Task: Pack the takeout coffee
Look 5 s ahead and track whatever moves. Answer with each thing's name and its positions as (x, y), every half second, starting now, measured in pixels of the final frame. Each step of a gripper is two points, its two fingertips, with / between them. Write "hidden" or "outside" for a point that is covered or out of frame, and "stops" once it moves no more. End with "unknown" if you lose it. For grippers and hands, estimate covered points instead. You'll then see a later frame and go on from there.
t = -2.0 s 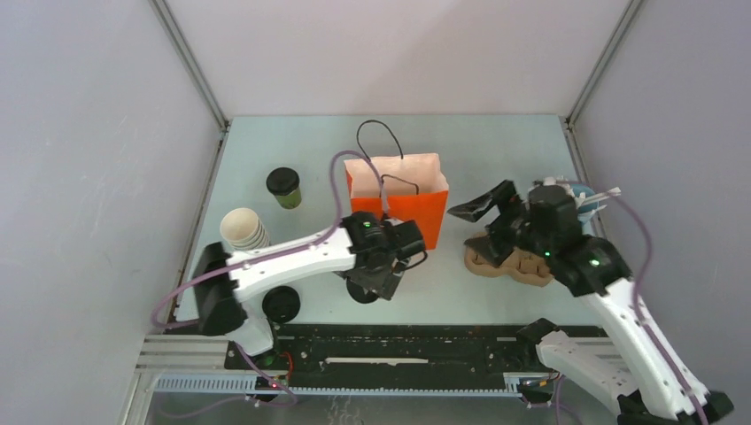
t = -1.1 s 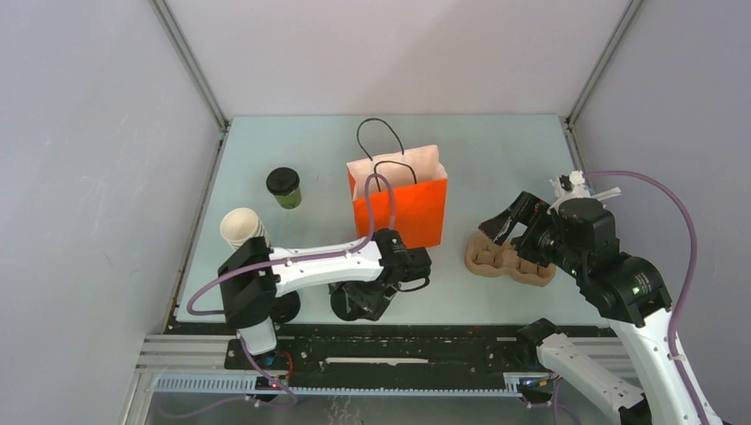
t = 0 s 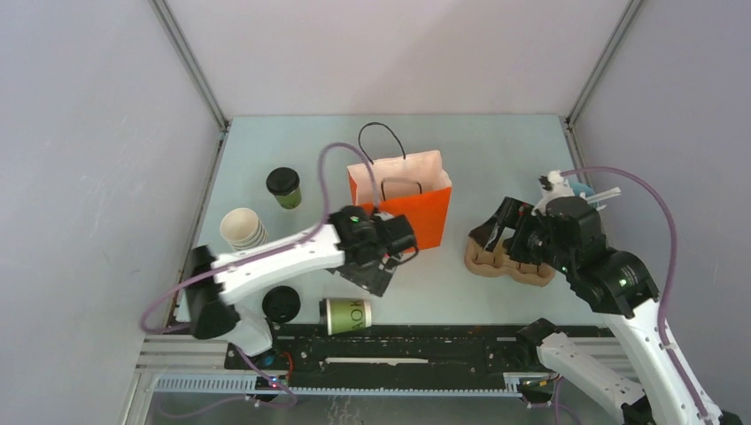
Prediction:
green coffee cup with black lid: (346, 316) (347, 324) (347, 323) (345, 320) (338, 309) (320, 272) (316, 270) (316, 272) (307, 271) (307, 248) (326, 217)
robot's left gripper: (336, 272)/(370, 289) (278, 265)/(311, 254) (269, 271)/(302, 257) (261, 279)/(293, 263) (258, 278)/(291, 262) (258, 266)/(287, 253) (253, 267)/(280, 258) (252, 268)/(281, 261) (252, 268)/(280, 261) (262, 273)/(291, 265) (247, 278)/(275, 269)
robot's right gripper: (471, 233)/(501, 242) (390, 336)/(397, 299) (344, 350)/(352, 316) (334, 333)/(343, 301) (328, 317)/(336, 289) (317, 277)/(330, 252) (310, 281)/(325, 258) (310, 283)/(326, 260) (317, 295)/(335, 269) (320, 311)/(337, 281) (313, 276)/(333, 249)

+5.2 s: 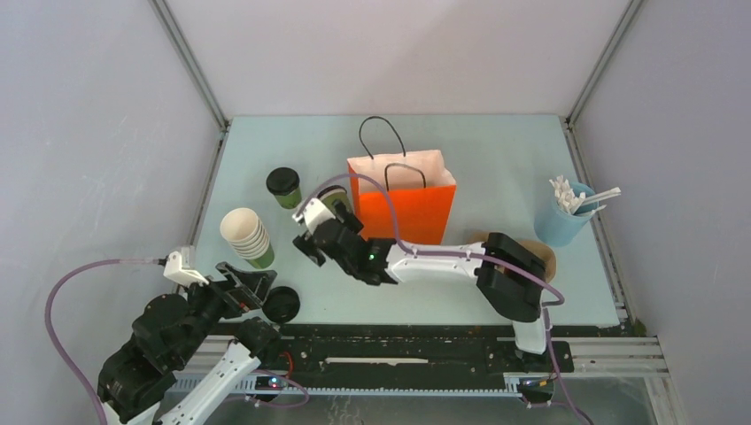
green coffee cup with black lid: (337, 205) (343, 203) (338, 209) (337, 212) (321, 236) (321, 228) (323, 215) (315, 224) (330, 242) (356, 271) (370, 289)
robot's left gripper: (247, 278)/(274, 270) (253, 277)/(279, 271) (259, 276)/(284, 271) (261, 276)/(286, 272) (261, 271)/(283, 268) (303, 242)/(311, 252) (328, 236)/(326, 253) (329, 240)/(330, 254) (330, 254)/(339, 271) (345, 280)/(351, 301) (358, 298)/(361, 321)
robot's right gripper: (315, 241)/(339, 218) (313, 212)/(337, 192) (330, 204)/(354, 188) (327, 208)/(349, 195) (309, 231)/(334, 215) (328, 210)/(352, 196) (311, 207)/(329, 195) (302, 219)/(320, 206) (373, 243)/(390, 223) (386, 258)/(395, 241) (384, 261)/(393, 251)

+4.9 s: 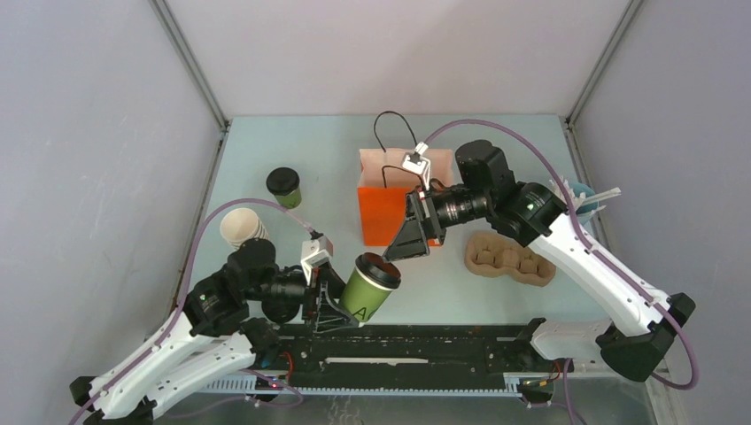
green coffee cup with black lid: (370, 289) (370, 290) (370, 292) (370, 294) (373, 291) (395, 272) (453, 225) (503, 192) (502, 193) (475, 193) (430, 206)
orange paper bag: (406, 197) (406, 197) (406, 197) (406, 197) (406, 197) (406, 197) (406, 197) (406, 197) (406, 197) (403, 202) (396, 214)
robot's left gripper: (358, 298)/(360, 321) (358, 298)/(361, 321) (358, 303)/(360, 325) (358, 303)/(360, 325) (357, 301)/(360, 324) (322, 253)/(340, 268) (320, 142)/(348, 133) (354, 164)/(375, 159) (360, 162)/(371, 159) (364, 159)/(364, 159) (351, 193)/(351, 193)
robot's right gripper: (384, 256)/(394, 244) (381, 270)/(387, 260) (377, 272)/(382, 264) (377, 276)/(384, 268) (378, 276)/(384, 269) (412, 263)/(420, 252) (460, 237)/(480, 217) (512, 202)/(547, 187) (500, 204)/(535, 188) (483, 202)/(514, 181) (430, 217)/(450, 184)

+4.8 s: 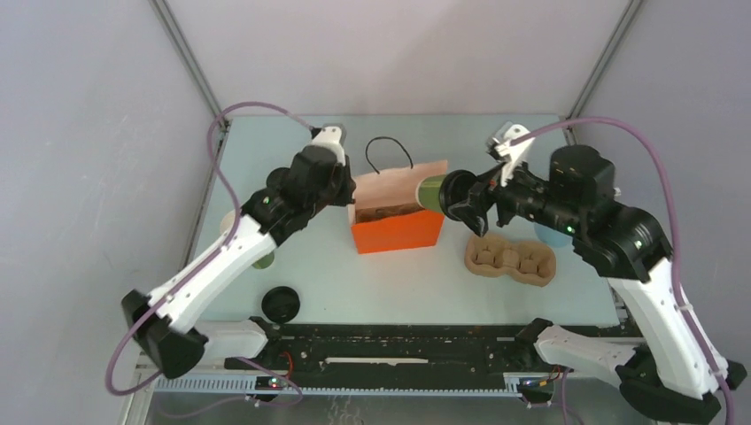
green coffee cup with black lid: (446, 194) (406, 225) hidden hidden hidden hidden hidden hidden hidden hidden hidden
orange paper bag: (398, 209) (393, 222) (396, 235) (398, 243) stops
robot's left gripper: (355, 184)/(355, 184) (350, 200)/(350, 200) (364, 226)/(364, 226) (357, 228)/(357, 228) (363, 233)/(363, 233) stops
robot's right gripper: (451, 206)/(476, 179) (416, 242)/(430, 203) (405, 255)/(416, 216) (405, 283)/(411, 244) (405, 262)/(408, 227) (408, 266)/(410, 231) (409, 277)/(408, 244) (414, 258)/(415, 226) (422, 257)/(426, 226) (418, 253)/(421, 221) (428, 261)/(431, 229)

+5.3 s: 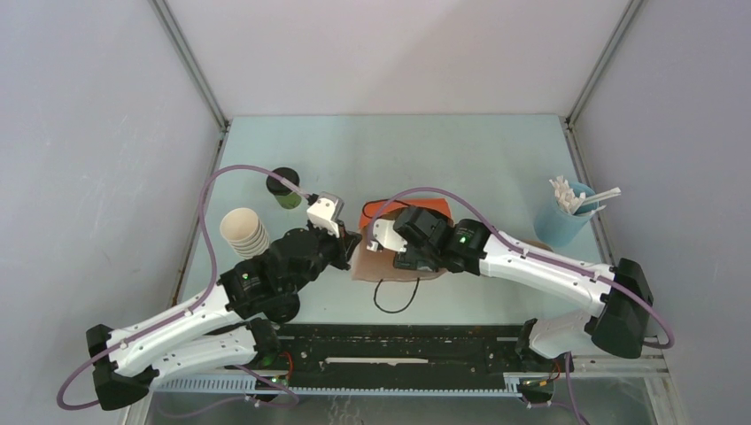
robot's left gripper: (361, 236)/(361, 236) (362, 234)/(362, 234) (358, 227)/(358, 227) (353, 239)/(353, 239) (356, 238)/(356, 238) (357, 239)/(357, 239) (355, 234)/(355, 234) (354, 234)/(354, 234) (351, 233)/(351, 233) (348, 225)/(348, 225) (354, 236)/(354, 236)
robot's right gripper: (425, 251)/(430, 220) (425, 241)/(429, 210) (420, 238)/(425, 208) (422, 263)/(422, 232) (429, 254)/(426, 225) (425, 236)/(424, 207) (420, 238)/(416, 209) (421, 243)/(415, 215) (415, 237)/(410, 210) (414, 240)/(409, 213) (414, 253)/(407, 225)

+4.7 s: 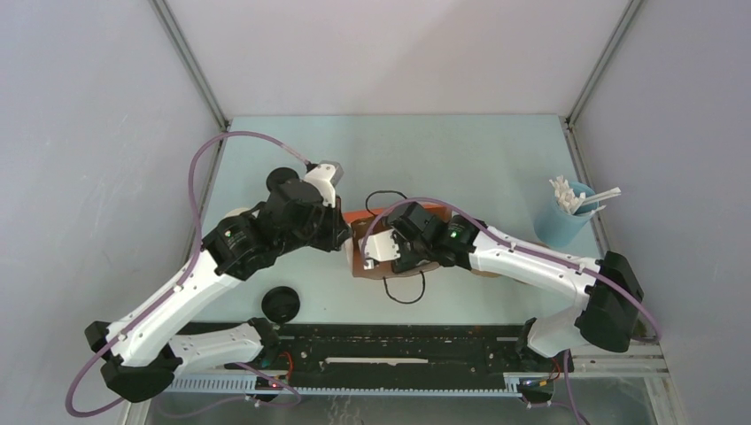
orange paper bag: (399, 241) (400, 246) (394, 237) (387, 229) (381, 223) (382, 220) (385, 218) (388, 218) (393, 217) stops
robot's left gripper: (351, 232)/(351, 232) (352, 241)/(352, 241) (344, 227)/(344, 228) (318, 205)/(349, 210) (274, 201)/(311, 206) (269, 203)/(306, 208) (276, 201)/(312, 206) (295, 201)/(329, 206) (315, 190)/(345, 193) (344, 163)/(365, 163) (356, 164)/(367, 165)
robot's right gripper: (414, 247)/(408, 219) (415, 258)/(408, 229) (409, 254)/(402, 226) (400, 249)/(395, 221) (389, 246)/(385, 219) (386, 244)/(384, 216) (396, 244)/(397, 211) (396, 236)/(403, 203) (395, 223)/(410, 191) (399, 219)/(417, 189) (404, 220)/(422, 191)

